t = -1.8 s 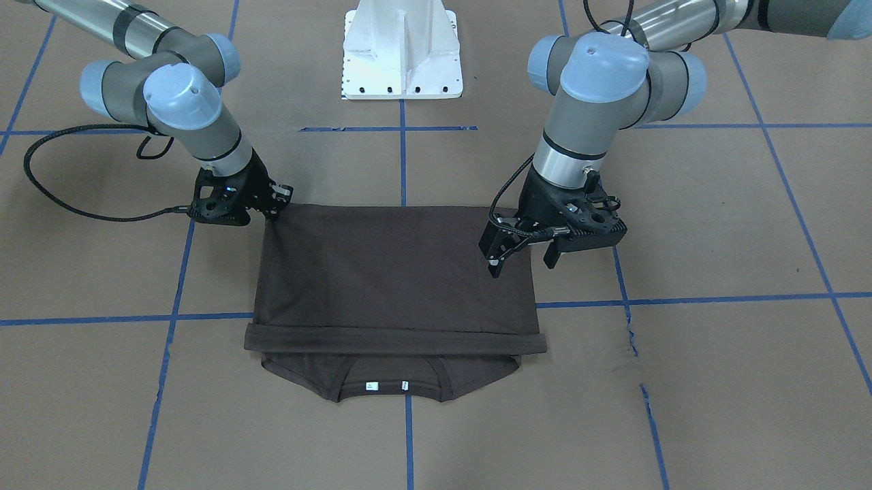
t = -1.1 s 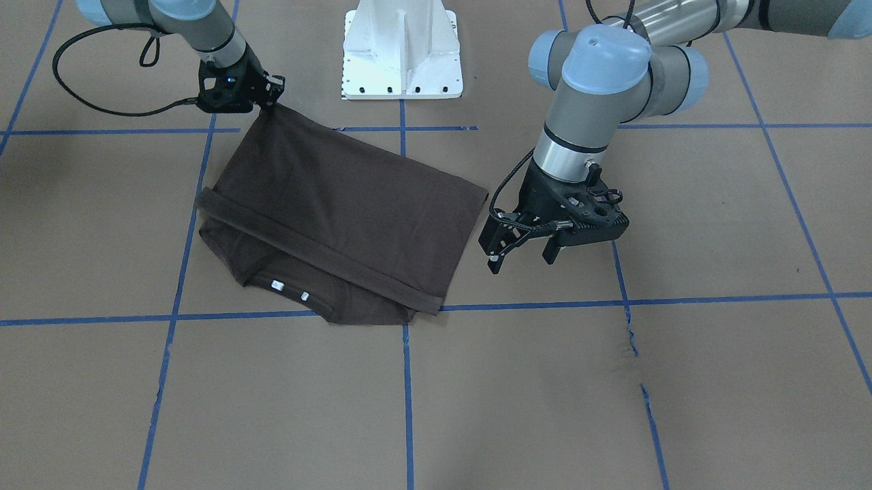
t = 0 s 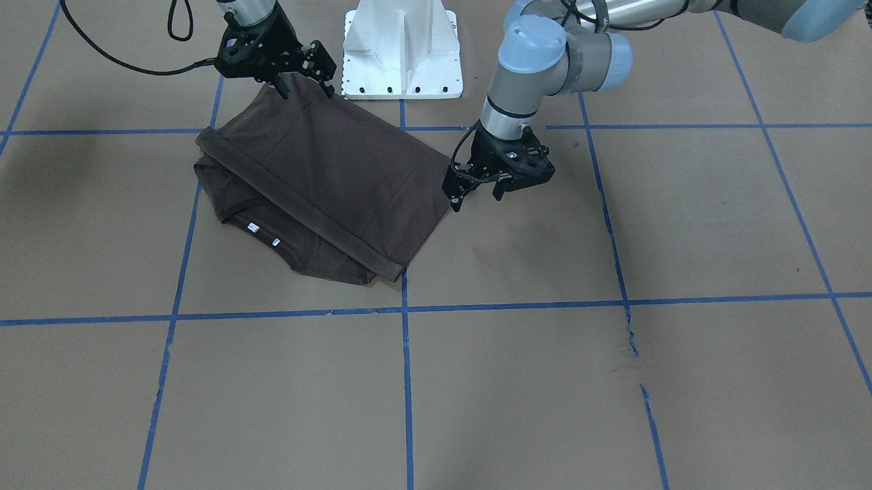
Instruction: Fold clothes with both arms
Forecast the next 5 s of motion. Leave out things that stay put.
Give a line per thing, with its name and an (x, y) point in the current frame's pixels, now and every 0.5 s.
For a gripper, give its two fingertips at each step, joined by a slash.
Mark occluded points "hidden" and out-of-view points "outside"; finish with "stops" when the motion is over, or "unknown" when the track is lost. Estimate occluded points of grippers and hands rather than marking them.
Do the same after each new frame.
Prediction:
dark brown T-shirt: (327, 184) (327, 184) (327, 184) (328, 184) (336, 196) (356, 225) (377, 254) (392, 276) (399, 285) (406, 295) (407, 297)
robot's left gripper: (496, 200)/(456, 210) (473, 170)/(438, 181) (468, 168)/(440, 178) (459, 178)/(459, 178) (484, 213)/(483, 213) (511, 301)/(510, 301) (480, 363)/(479, 363) (484, 388)/(483, 388) (504, 400)/(502, 400) (547, 394)/(503, 407) (579, 315)/(525, 323)
robot's right gripper: (331, 97)/(290, 98) (339, 104)/(298, 107) (339, 105)/(298, 107) (339, 104)/(297, 107) (338, 105)/(296, 107) (339, 104)/(298, 107) (339, 115)/(297, 118) (343, 129)/(300, 131) (343, 132)/(300, 134) (350, 146)/(304, 148) (372, 164)/(324, 165)

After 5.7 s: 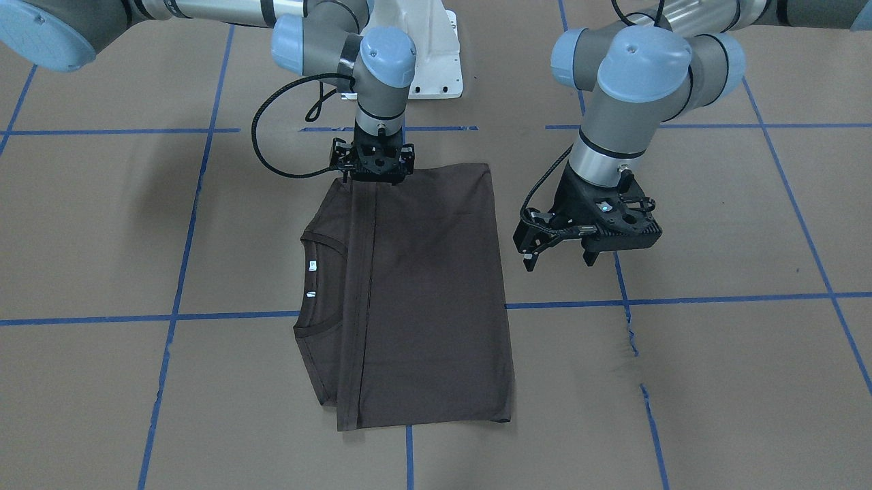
robot's left gripper: (585, 264)/(530, 268) (577, 262)/(524, 266) (577, 262)/(523, 266) (572, 262)/(518, 265) (566, 260)/(513, 263) stops
robot's right gripper: (392, 183)/(347, 181) (376, 181)/(333, 179) (368, 182)/(325, 180) (350, 183)/(305, 181) (320, 185)/(273, 184) (342, 182)/(295, 184) (379, 185)/(335, 189) (372, 184)/(329, 187) (363, 185)/(320, 187) (356, 186)/(312, 186) (340, 193)/(296, 191)

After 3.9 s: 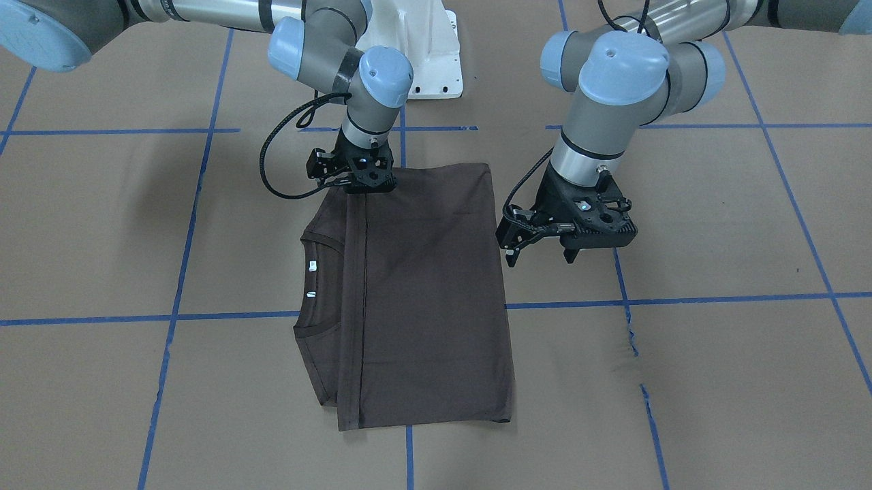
robot's left gripper: (565, 261)/(512, 264) (564, 261)/(511, 264) (562, 260)/(509, 263) (561, 260)/(508, 263) (540, 232)/(492, 236) (502, 168)/(465, 178) (489, 161)/(460, 172) (495, 167)/(467, 179) (491, 169)/(463, 181) (483, 174)/(465, 182) (473, 174)/(472, 174)
robot's right gripper: (365, 185)/(322, 187) (359, 185)/(315, 186) (346, 191)/(302, 190) (311, 194)/(264, 192) (323, 178)/(273, 179) (338, 153)/(285, 158) (343, 150)/(289, 157) (341, 151)/(287, 158) (338, 154)/(283, 160) stops

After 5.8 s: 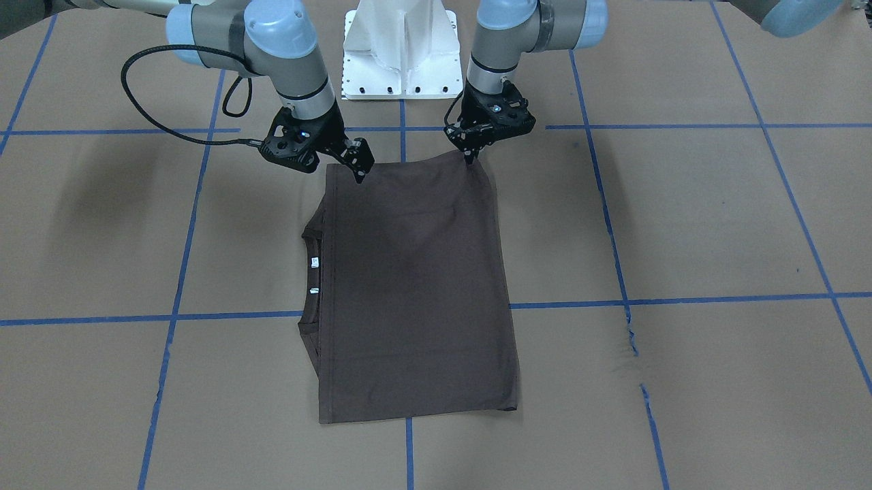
dark brown T-shirt: (410, 291) (410, 291) (410, 291) (410, 291) (410, 291) (408, 291) (407, 290) (405, 290) (404, 286) (407, 274) (412, 255)
robot's left gripper: (470, 162)/(468, 162) (470, 163)/(468, 163) (470, 163)/(469, 163) (471, 164)/(470, 164) (472, 165)/(470, 165) (472, 165)/(470, 165) (472, 165)/(471, 166) (472, 166)/(471, 166) (473, 166)/(472, 167) (465, 141)/(464, 142) (469, 84)/(467, 84)
robot's right gripper: (360, 180)/(318, 167) (357, 197)/(316, 183) (351, 205)/(311, 190) (349, 206)/(309, 191) (353, 203)/(313, 189) (352, 203)/(314, 191) (347, 203)/(324, 195) (340, 200)/(336, 199) (347, 198)/(345, 197) (350, 179)/(349, 179) (340, 142)/(339, 141)

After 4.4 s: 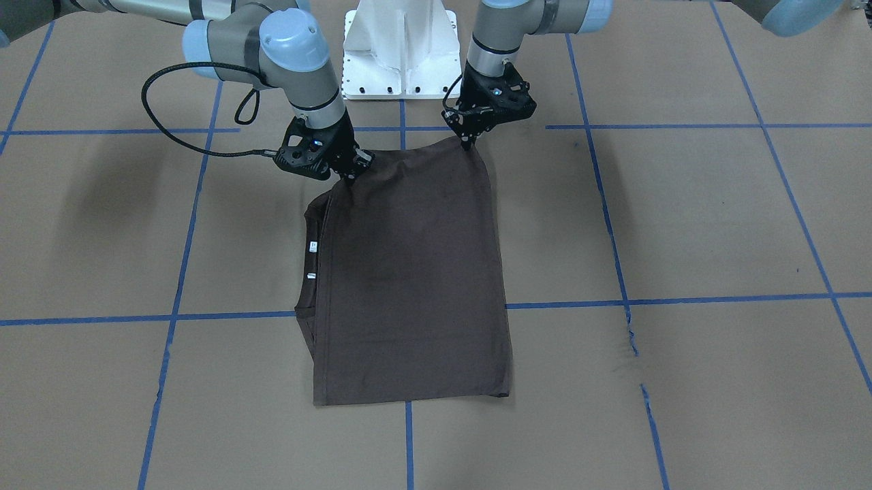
dark brown T-shirt: (406, 276) (411, 258) (416, 239) (419, 242) (421, 263) stops
robot's left gripper: (467, 148)/(465, 149) (468, 88)/(467, 88) (474, 91)/(473, 91) (491, 163)/(490, 164) (496, 202)/(495, 202) (512, 250)/(499, 256) (577, 321)/(534, 342) (574, 299)/(528, 317) (550, 272)/(508, 289) (485, 244)/(452, 263) (459, 254)/(429, 274)
robot's right gripper: (351, 183)/(349, 183) (340, 144)/(338, 144) (351, 157)/(349, 157) (346, 207)/(344, 206) (367, 239)/(365, 238) (369, 281)/(362, 278) (383, 351)/(336, 331) (410, 313)/(359, 296) (413, 285)/(358, 276) (380, 298)/(320, 298) (340, 313)/(275, 315)

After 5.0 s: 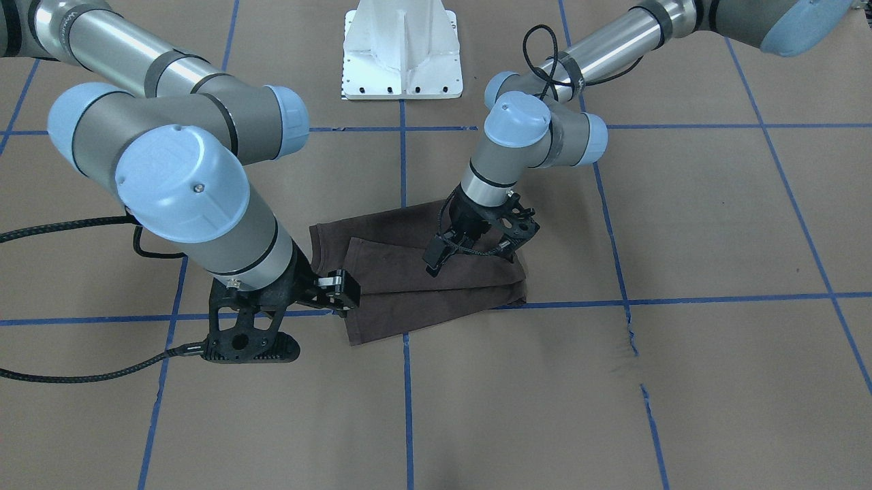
robot's left gripper: (459, 254)/(429, 274) (445, 256)/(414, 277) (434, 262)/(403, 282) (427, 270)/(395, 290) (422, 280)/(390, 299) (420, 272)/(387, 292) (402, 248)/(370, 269) (393, 249)/(362, 270) (390, 255)/(359, 276) (391, 262)/(360, 283) (394, 272)/(362, 294)
robot's right gripper: (340, 313)/(276, 314) (328, 313)/(263, 315) (322, 311)/(257, 313) (317, 311)/(252, 312) (312, 311)/(247, 313) (312, 309)/(247, 311) (311, 308)/(246, 310) (310, 306)/(245, 308) (305, 302)/(240, 305) (301, 299)/(237, 302) (299, 298)/(235, 301)

